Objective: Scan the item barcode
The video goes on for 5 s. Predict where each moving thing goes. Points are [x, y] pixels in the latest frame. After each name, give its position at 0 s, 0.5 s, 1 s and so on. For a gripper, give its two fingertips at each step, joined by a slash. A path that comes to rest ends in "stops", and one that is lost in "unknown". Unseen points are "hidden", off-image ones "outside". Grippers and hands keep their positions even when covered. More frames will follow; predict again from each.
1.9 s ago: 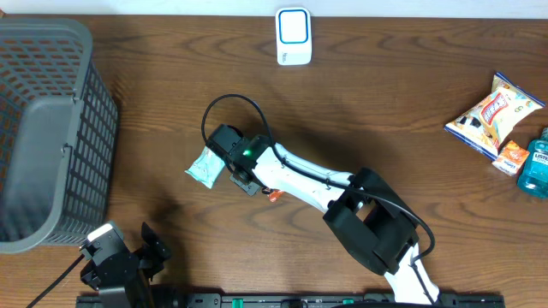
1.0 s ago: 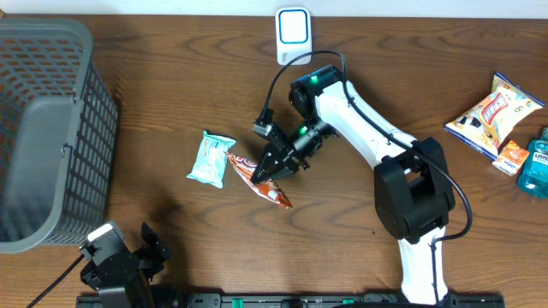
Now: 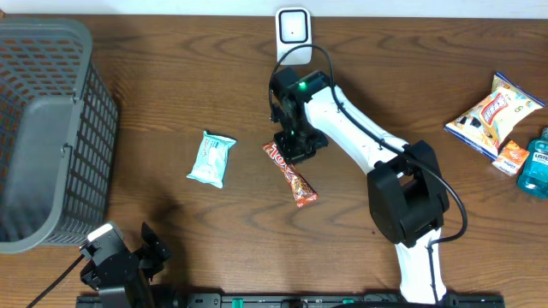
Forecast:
red candy bar: [290, 175] [290, 175] [292, 174] [304, 172] [305, 173] [307, 178] [310, 184] [312, 187] [314, 189] [318, 187] [319, 184]
robot's right gripper: [294, 162]/[294, 162] [287, 157]/[287, 157] [286, 176]/[286, 176] [290, 144]/[290, 144] [307, 171]/[307, 171] [305, 166]/[305, 166] [302, 189]/[302, 189] [323, 181]/[323, 181] [303, 213]/[303, 213] [338, 195]/[338, 195] [331, 181]/[332, 180]

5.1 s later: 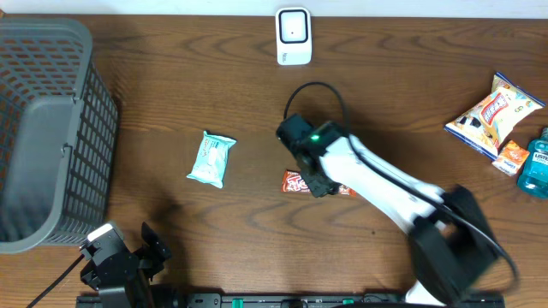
red candy bar: [319, 184] [319, 184] [319, 184] [320, 183] [322, 178] [305, 188] [279, 197] [284, 184] [288, 170] [307, 112] [300, 52]
robot's right gripper: [333, 179]/[335, 177] [316, 161]/[358, 140] [316, 187]/[337, 162] [320, 206]/[337, 180] [323, 177]/[326, 172] [318, 203]/[318, 203] [266, 205]/[266, 205] [260, 211]/[260, 211] [264, 199]/[264, 199] [302, 110]/[302, 110] [297, 50]/[297, 50]

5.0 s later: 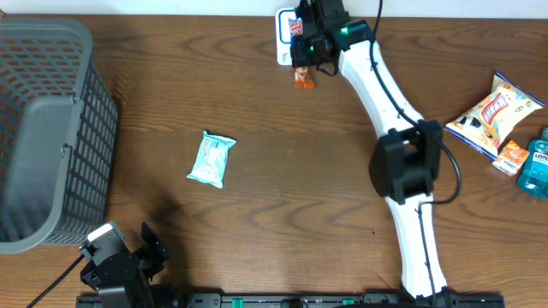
red candy bar: [300, 52] [329, 63] [385, 69] [453, 84] [465, 105] stops
light teal wipes packet: [211, 159] [211, 159] [211, 159] [211, 159] [211, 159] [211, 159] [211, 159] [213, 159] [228, 159] [258, 155] [270, 153]
robot's right gripper: [297, 50]/[297, 50] [304, 55]/[304, 55] [391, 61]/[391, 61] [464, 94]/[470, 96] [429, 54]/[469, 70] [267, 85]/[308, 90] [201, 158]/[234, 151] [202, 154]/[227, 149] [234, 158]/[234, 158] [275, 146]/[287, 143] [242, 147]/[269, 137]

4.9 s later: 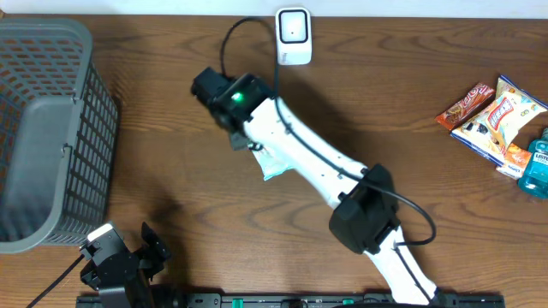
light teal wipes packet: [269, 153] [275, 151] [284, 147] [262, 161] [239, 175] [224, 176] [262, 200] [291, 192] [301, 149] [310, 80] hidden
robot's right gripper: [248, 136]/[276, 128] [248, 165]/[273, 150] [280, 158]/[285, 155] [258, 173]/[259, 173] [240, 183]/[241, 183] [227, 182]/[227, 182] [267, 210]/[267, 210] [299, 220]/[299, 220] [297, 154]/[297, 154] [313, 83]/[313, 83] [300, 27]/[300, 27]

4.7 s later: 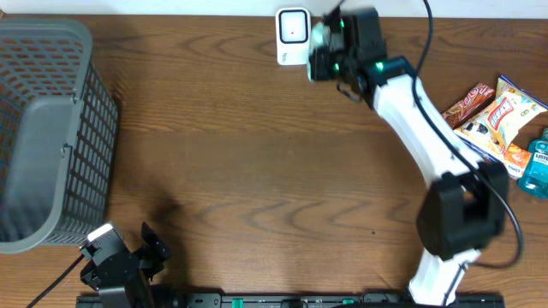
red candy bar: [465, 105] [465, 105] [465, 105] [465, 105] [465, 105] [465, 105] [465, 105] [465, 105] [465, 105] [472, 107] [477, 109]
light teal wipes packet: [318, 51] hidden hidden hidden hidden [283, 40] [288, 45] hidden [440, 74] hidden [479, 77]
robot's right gripper: [311, 51]/[312, 51] [289, 24]/[290, 24] [287, 24]/[287, 24] [284, 26]/[284, 26] [283, 36]/[283, 36] [281, 34]/[282, 33] [289, 37]/[289, 37] [347, 23]/[347, 22] [438, 63]/[438, 63] [459, 95]/[484, 92] [471, 21]/[527, 23]

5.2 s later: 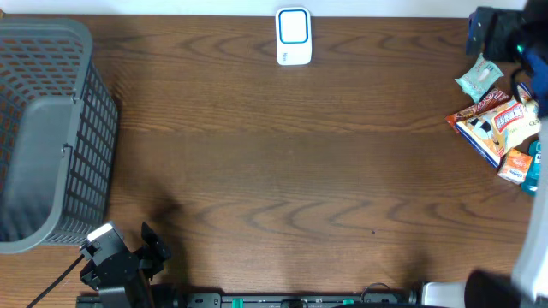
robot's left gripper: [102, 251]/[144, 225] [102, 251]/[144, 225] [102, 251]/[144, 225] [102, 251]/[144, 225] [102, 251]/[144, 225] [102, 251]/[144, 225] [102, 251]/[144, 225] [102, 251]/[144, 225] [102, 248]/[144, 222] [105, 190]/[147, 172] [135, 179]/[179, 173]
robot's right gripper: [474, 18]/[536, 21] [497, 99]/outside [489, 187]/outside [471, 188]/[542, 186] [447, 164]/[497, 172] [433, 160]/[477, 167] [418, 168]/[459, 180] stops

